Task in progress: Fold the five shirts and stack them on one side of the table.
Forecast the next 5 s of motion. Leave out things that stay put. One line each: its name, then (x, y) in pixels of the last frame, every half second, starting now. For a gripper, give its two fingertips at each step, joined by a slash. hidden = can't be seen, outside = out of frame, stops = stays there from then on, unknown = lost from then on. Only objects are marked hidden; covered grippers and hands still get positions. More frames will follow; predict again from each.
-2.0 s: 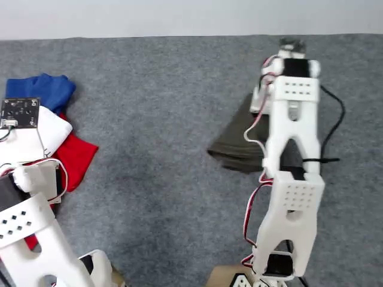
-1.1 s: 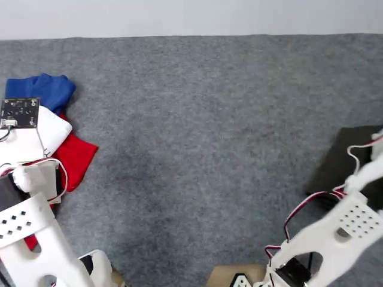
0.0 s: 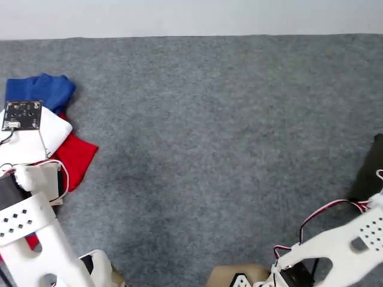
left gripper: (40, 176)/(33, 176) (40, 176)/(33, 176) (40, 176)/(33, 176) (40, 176)/(33, 176) (40, 176)/(33, 176) (40, 176)/(33, 176) (38, 179)/(28, 178) (22, 190)/(10, 186) (16, 199)/(0, 190) (22, 203)/(1, 190) (25, 204)/(5, 189)
right gripper: outside outside outside outside outside outside (380, 163)/(382, 169) (355, 178)/(362, 182) (337, 190)/(347, 193) (336, 193)/(344, 195) (336, 193)/(344, 195)

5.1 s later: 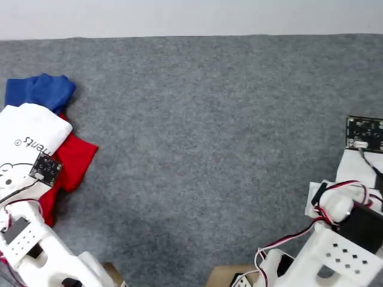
white printed shirt: (21, 151) (21, 151) (19, 150) (14, 152) (72, 134) (149, 138) (149, 158) (137, 163) stops
left gripper: (25, 203)/(6, 188) (19, 200)/(13, 195) (12, 194)/(7, 190) (13, 180)/(8, 177) (50, 139)/(44, 137) (125, 118)/(119, 115) (113, 145)/(108, 142) (83, 131)/(68, 126) (114, 134)/(96, 125) (160, 145)/(141, 132) (190, 149)/(170, 135)

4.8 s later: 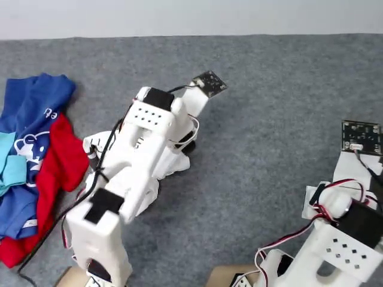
white printed shirt: (135, 163) (135, 163) (134, 159) (126, 158) (112, 171) (99, 185) (93, 191) (90, 195) stops
left gripper: (188, 152)/(168, 136) (184, 142)/(170, 132) (158, 121)/(153, 118) (120, 114)/(114, 111) (83, 137)/(77, 134) (47, 159)/(41, 157) (24, 181)/(20, 178) (5, 202)/(3, 198) (43, 180)/(24, 172) (83, 171)/(60, 161) (113, 171)/(90, 159)
right gripper: (333, 195)/(341, 197) (333, 195)/(341, 197) (332, 194)/(340, 197) (320, 191)/(328, 192) (294, 182)/(301, 182) (267, 174)/(275, 172) (262, 173)/(269, 170) (261, 172)/(268, 169) (261, 174)/(269, 171) (262, 175)/(270, 172) (265, 176)/(273, 173)

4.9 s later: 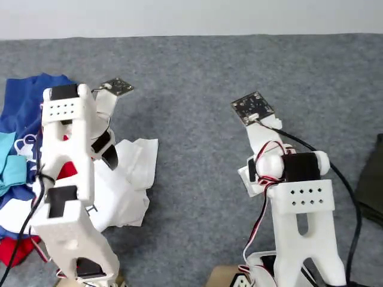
white printed shirt: (90, 196) (90, 196) (90, 196) (89, 195) (87, 192) (80, 188) (73, 190) (72, 195) (72, 200) stops
left gripper: (113, 169)/(90, 158) (113, 176)/(90, 166) (111, 171)/(90, 160) (110, 175)/(95, 168) (92, 162)/(87, 159) (48, 153)/(43, 151) (6, 171)/(2, 169) (3, 193)/(1, 191) (0, 215)/(0, 212) stops
right gripper: (263, 176)/(271, 173) (274, 175)/(281, 172) (274, 175)/(281, 172) (274, 177)/(281, 174) (274, 178)/(281, 175) (268, 175)/(276, 171) (242, 171)/(249, 165) (198, 172)/(202, 160) (154, 172)/(154, 154) (147, 169)/(147, 151) (140, 165)/(139, 148)

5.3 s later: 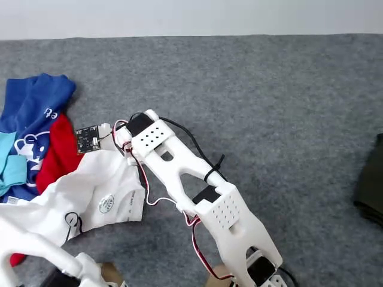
white printed shirt: (71, 199) (71, 199) (71, 199) (71, 199) (71, 199) (72, 199) (78, 189) (90, 167) (114, 138) (146, 146) (177, 153)
left gripper: (0, 215)/(0, 212) (0, 215)/(0, 212) (0, 215)/(0, 212) (0, 215)/(0, 212) (0, 215)/(0, 212) (0, 217)/(0, 214) (0, 199)/(0, 196) (4, 162)/(2, 160) (18, 110)/(10, 109) (16, 100)/(8, 99) (15, 89)/(5, 89)
right gripper: (135, 163)/(134, 146) (134, 165)/(132, 151) (133, 166)/(130, 152) (130, 164)/(128, 150) (131, 164)/(128, 152) (130, 162)/(128, 155) (137, 140)/(137, 135) (163, 102)/(163, 97) (226, 63)/(229, 59) (287, 83)/(288, 83) (347, 104)/(347, 106)

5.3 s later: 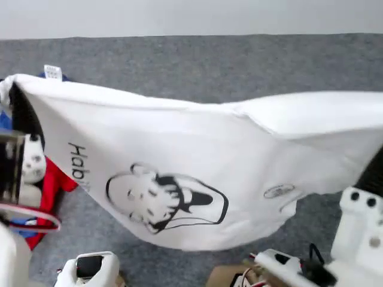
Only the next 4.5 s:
white printed shirt: (196, 158) (205, 171) (205, 178) (202, 175) (202, 175) (201, 181) (201, 173) (162, 181) (102, 199) (99, 206)
left gripper: (14, 83)/(4, 83) (30, 115)/(17, 115) (16, 145)/(11, 146) (0, 148)/(0, 151) (0, 143)/(0, 147) (0, 141)/(0, 145) (0, 133)/(0, 136) (11, 122)/(6, 123) (23, 127)/(13, 125) (17, 151)/(10, 149)
right gripper: (382, 117)/(382, 121) (382, 123)/(382, 127) (382, 124)/(382, 128) (382, 128)/(382, 132) (382, 135)/(382, 140) (382, 142)/(382, 147) (382, 133)/(382, 138) (382, 100)/(382, 109) (338, 87)/(345, 91) (232, 145)/(244, 130)

